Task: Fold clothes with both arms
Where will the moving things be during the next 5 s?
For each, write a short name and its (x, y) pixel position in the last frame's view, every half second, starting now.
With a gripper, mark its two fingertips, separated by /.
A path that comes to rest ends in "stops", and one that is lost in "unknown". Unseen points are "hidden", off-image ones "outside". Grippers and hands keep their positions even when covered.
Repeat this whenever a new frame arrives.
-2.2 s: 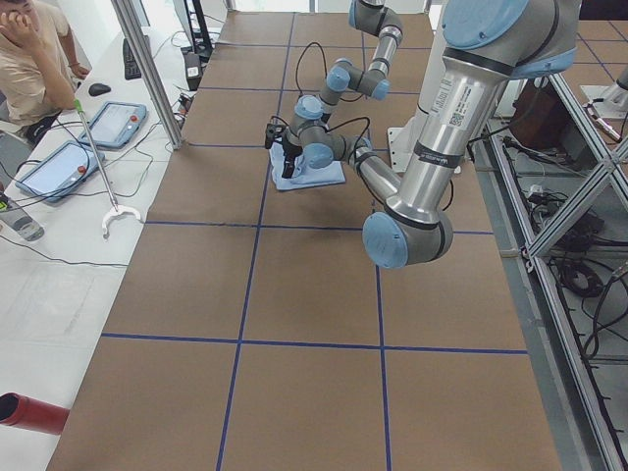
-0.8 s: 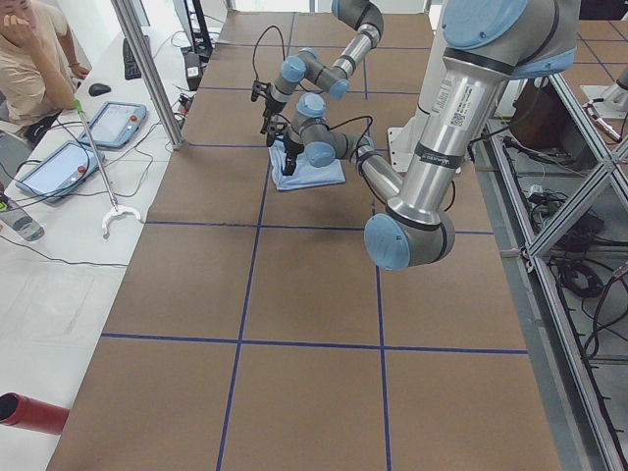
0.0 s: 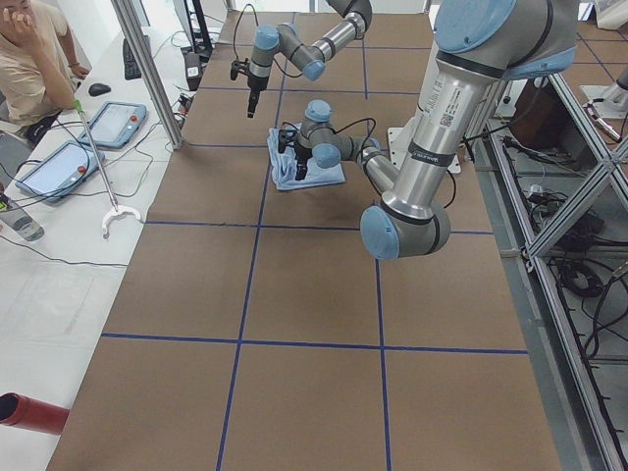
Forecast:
light blue shirt: (305, 158) (302, 158) (299, 159) (296, 159) (296, 159) (296, 159) (296, 159) (295, 158) (293, 157) stops
robot's left gripper: (297, 180)/(297, 161) (297, 184)/(297, 166) (284, 193)/(284, 176) (252, 201)/(252, 183) (246, 192)/(248, 173) (246, 191)/(248, 172) (246, 190)/(248, 171) (246, 189)/(249, 170) (246, 188)/(249, 169) (246, 188)/(249, 168) (253, 185)/(254, 166)
robot's right gripper: (251, 117)/(254, 104) (251, 117)/(254, 104) (251, 117)/(254, 104) (252, 118)/(255, 105) (264, 130)/(267, 117) (274, 140)/(275, 128) (272, 136)/(273, 132) (270, 132)/(270, 132) (268, 131)/(268, 131) (264, 128)/(264, 128) (254, 121)/(257, 109)

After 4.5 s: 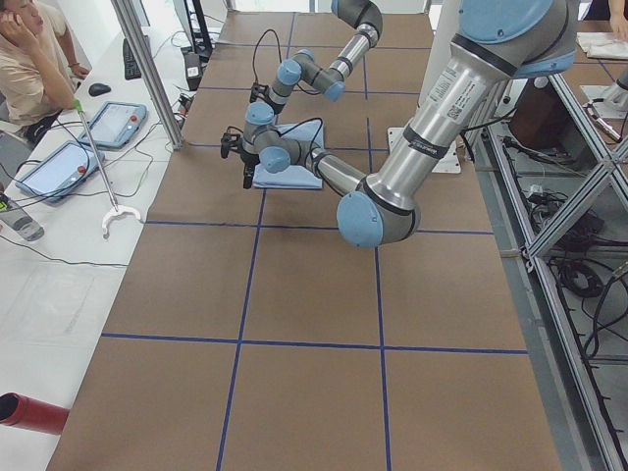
robot's left gripper: (246, 188)/(249, 168) (253, 185)/(254, 165) (261, 179)/(260, 165) (255, 179)/(254, 169) (255, 179)/(254, 167) (257, 180)/(256, 170) (257, 176)/(257, 176) (251, 181)/(251, 180) (244, 185)/(244, 181) (233, 195)/(238, 175) (210, 219)/(226, 200)
robot's right gripper: (264, 128)/(264, 127) (254, 121)/(256, 108) (252, 118)/(254, 104) (252, 118)/(254, 104) (252, 118)/(255, 104) (252, 118)/(255, 104) (252, 118)/(255, 104) (252, 118)/(255, 104) (253, 118)/(256, 104) (250, 101)/(253, 89) (259, 44)/(257, 33)

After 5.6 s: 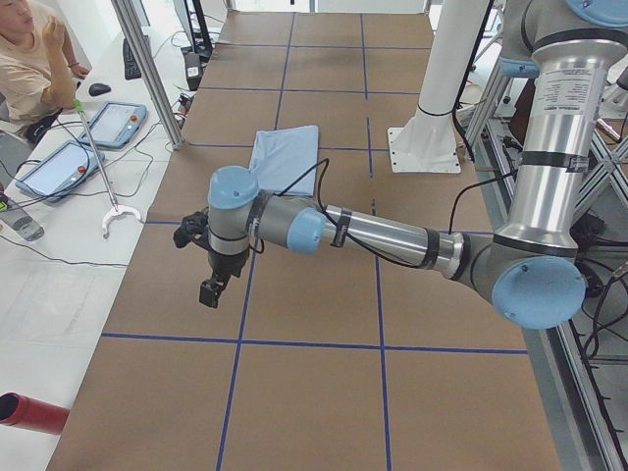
robot's left gripper: (214, 306)/(236, 278) (255, 347)/(270, 311) (268, 344)/(280, 307) (269, 338)/(282, 304) (269, 329)/(282, 296) (270, 330)/(283, 296) (272, 333)/(284, 299) (274, 334)/(286, 300) (275, 336)/(287, 301) (280, 339)/(292, 304) (285, 342)/(296, 307)
robot's right gripper: (293, 6)/outside (317, 6)/outside (318, 5)/outside (319, 6)/outside (320, 6)/outside stops

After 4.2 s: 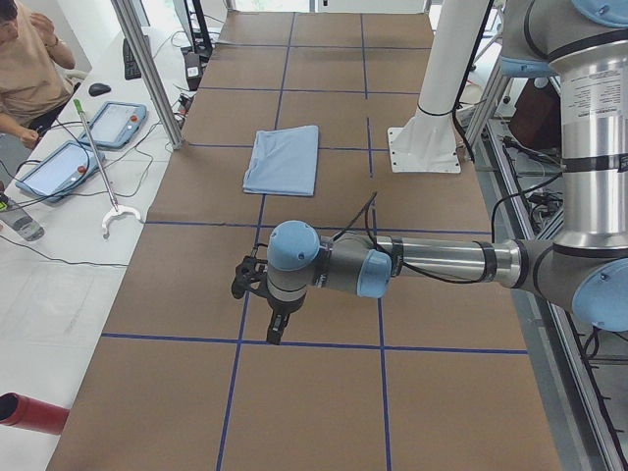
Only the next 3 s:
robot's left gripper: (276, 336)/(288, 302) (283, 341)/(295, 306) (285, 342)/(296, 307) (282, 339)/(294, 304) (285, 341)/(296, 306) (292, 346)/(303, 311) (294, 347)/(304, 312)

